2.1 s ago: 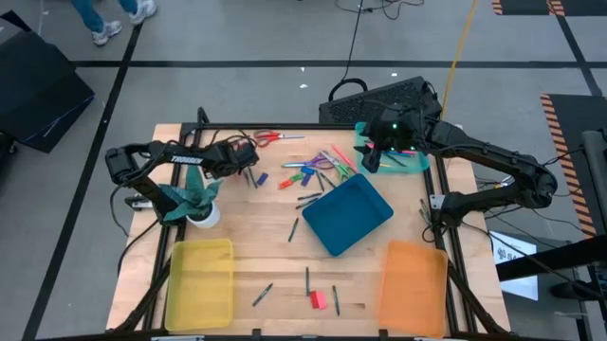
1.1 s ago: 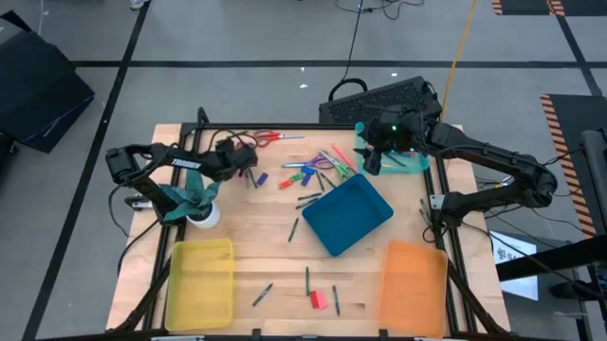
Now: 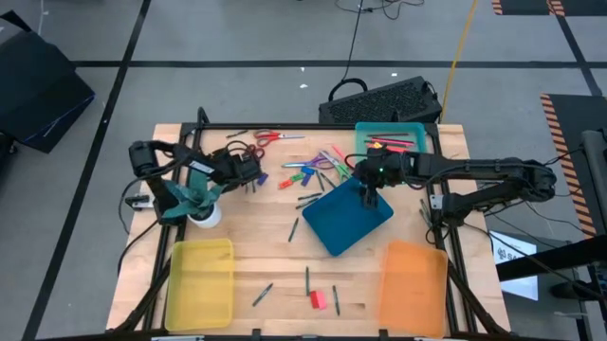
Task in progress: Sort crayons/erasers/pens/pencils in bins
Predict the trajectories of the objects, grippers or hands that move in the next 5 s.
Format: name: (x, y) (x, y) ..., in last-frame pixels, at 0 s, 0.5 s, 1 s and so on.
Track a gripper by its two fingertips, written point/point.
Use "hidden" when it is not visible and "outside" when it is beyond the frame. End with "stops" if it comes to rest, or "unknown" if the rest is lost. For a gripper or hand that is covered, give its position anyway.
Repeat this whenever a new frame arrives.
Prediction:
pink pencil: hidden hidden hidden (247, 171) (270, 178) (282, 188) (284, 189) (285, 189) (298, 192) (337, 175) (380, 151)
robot's left gripper: (223, 159)/(231, 156) (223, 157)/(226, 155) (226, 157)/(227, 156) (249, 152)/(250, 151) (287, 158)/(288, 159) (296, 175)/(296, 175) (299, 178)/(299, 178) (299, 176)/(299, 176) (297, 163)/(299, 164) (284, 153)/(288, 159) (287, 162)/(289, 168)
robot's right gripper: (349, 188)/(351, 175) (347, 189)/(349, 176) (349, 192)/(351, 178) (345, 201)/(347, 187) (333, 203)/(333, 188) (311, 181)/(310, 173) (301, 172)/(300, 167) (300, 167)/(299, 166) (306, 174)/(305, 174) (392, 143)/(392, 142) (420, 148)/(420, 147)

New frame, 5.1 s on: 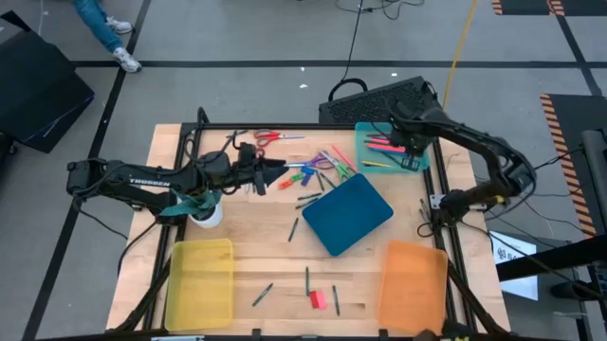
dark blue bin: (347, 214) (347, 214) (347, 214) (347, 214) (347, 214) (347, 214) (333, 215) (320, 217) (320, 217) (320, 217) (314, 217)
dark green crayon: (293, 229) (293, 229) (293, 229) (293, 229) (293, 229) (293, 229) (279, 228) (262, 226) (247, 223) (237, 222) (237, 222)
dark green crayon: (306, 204) (306, 204) (306, 204) (306, 204) (306, 204) (306, 204) hidden hidden (302, 191) (302, 191) hidden
robot's left gripper: (287, 163)/(290, 169) (288, 170)/(290, 177) (278, 162)/(284, 170) (295, 153)/(301, 162) (289, 163)/(295, 172) (273, 150)/(280, 158) (273, 162)/(280, 170) (279, 173)/(286, 183) (278, 174)/(284, 184) stops
robot's right gripper: (415, 150)/(415, 149) (406, 153)/(407, 151) (406, 155)/(409, 143) (362, 167)/(366, 155) (354, 188)/(356, 176) (318, 217)/(321, 205) (289, 226)/(291, 214) (278, 192)/(282, 181) (343, 183)/(346, 171) (373, 213)/(375, 201) (336, 233)/(337, 222)

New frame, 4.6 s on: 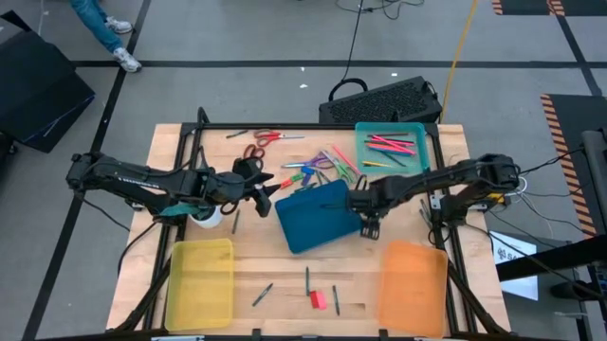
dark blue bin: (320, 217) (312, 217) (304, 216) (297, 216) stops
dark green crayon: (235, 222) (237, 222) (239, 222) (241, 222) (245, 223) (250, 224) (255, 224) stops
robot's right gripper: (367, 222)/(370, 210) (332, 221)/(334, 209) (307, 174)/(311, 162) (321, 161)/(327, 151) (333, 151)/(339, 142) (340, 160)/(343, 156) (341, 163)/(342, 162) (339, 159)/(339, 158) (337, 171)/(337, 170) (359, 205)/(360, 204) (374, 141)/(374, 139)

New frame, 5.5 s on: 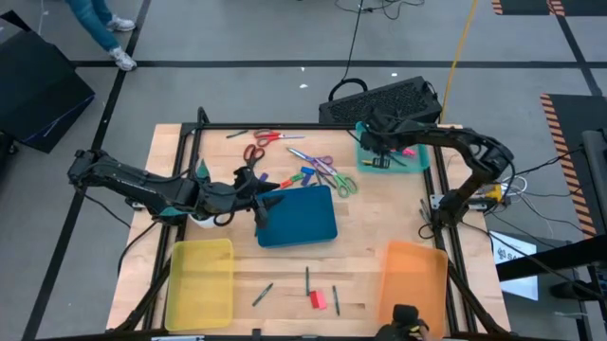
dark blue bin: (297, 216) (297, 216) (297, 216) (297, 216) (297, 216) (297, 216) (297, 216) (297, 217) (298, 217) (299, 219) (303, 227)
green scissors: (339, 179) (339, 179) (339, 179) (338, 179) (339, 179) (344, 179) (333, 192) (316, 209) (302, 225) (303, 227) (309, 235)
robot's left gripper: (281, 186)/(286, 196) (281, 186)/(286, 197) (281, 184)/(286, 194) (281, 186)/(286, 196) (281, 186)/(286, 196) (281, 185)/(286, 196) (279, 183)/(284, 194) (268, 175)/(272, 186) stops
robot's right gripper: (378, 144)/(378, 141) (359, 152)/(363, 139) (344, 199)/(343, 188) (346, 200)/(345, 194) (351, 200)/(350, 199) (350, 195)/(350, 193) (326, 214)/(325, 213) (322, 230)/(321, 229) (326, 231)/(323, 227) (329, 240)/(322, 234) (323, 230)/(317, 221)

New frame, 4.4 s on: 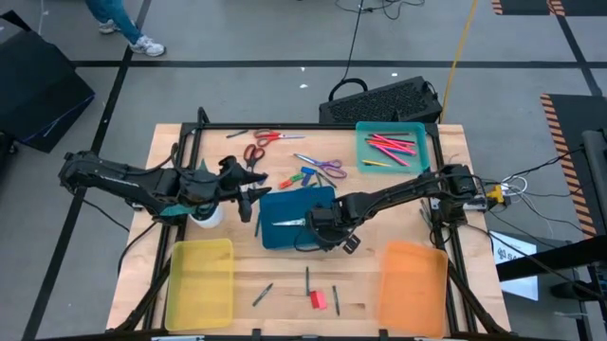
dark blue bin: (299, 218) (303, 226) stops
green scissors: (302, 225) (308, 234) stops
purple scissors: (322, 166) (322, 166) (322, 166) (322, 166) (322, 166) (319, 169) (315, 174) (306, 228) (312, 237) stops
robot's left gripper: (268, 177)/(272, 188) (268, 177)/(272, 188) (268, 177)/(272, 188) (268, 177)/(272, 188) (268, 177)/(272, 188) (266, 178)/(271, 189) (266, 178)/(271, 189) (268, 176)/(273, 187) (267, 180)/(272, 190) (267, 156)/(275, 161) (249, 148)/(259, 150)
robot's right gripper: (328, 238)/(321, 231) (324, 241)/(317, 233) (343, 179)/(341, 168) (337, 184)/(336, 175) (338, 179)/(338, 175) (338, 173)/(338, 173) (332, 188)/(332, 187) (331, 242)/(330, 241) (329, 254)/(329, 247) (321, 253)/(320, 239) (326, 261)/(325, 247)

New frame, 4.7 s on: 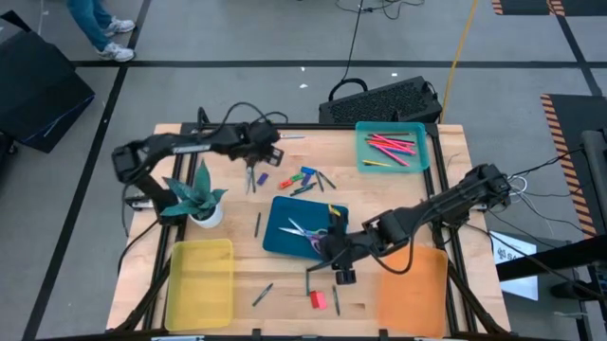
red and black scissors: (252, 167) (253, 167) (253, 168) (254, 168) (257, 171) (269, 183) (282, 195) (302, 221) (309, 224) (310, 220) (310, 219)
robot's left gripper: (259, 147)/(269, 151) (240, 149)/(250, 150) (242, 156)/(252, 158) (249, 163)/(253, 164) (250, 159)/(252, 159) (252, 144)/(254, 145) (280, 161)/(281, 162) (316, 216)/(316, 217) (320, 223)/(320, 224) (316, 208)/(318, 221) (291, 151)/(300, 161)
robot's right gripper: (322, 258)/(321, 244) (327, 261)/(326, 247) (329, 263)/(328, 249) (331, 263)/(329, 249) (333, 267)/(331, 254) (336, 270)/(334, 256) (342, 241)/(344, 227) (352, 221)/(356, 208) (352, 223)/(356, 209) (351, 225)/(354, 212) (351, 235)/(353, 222)

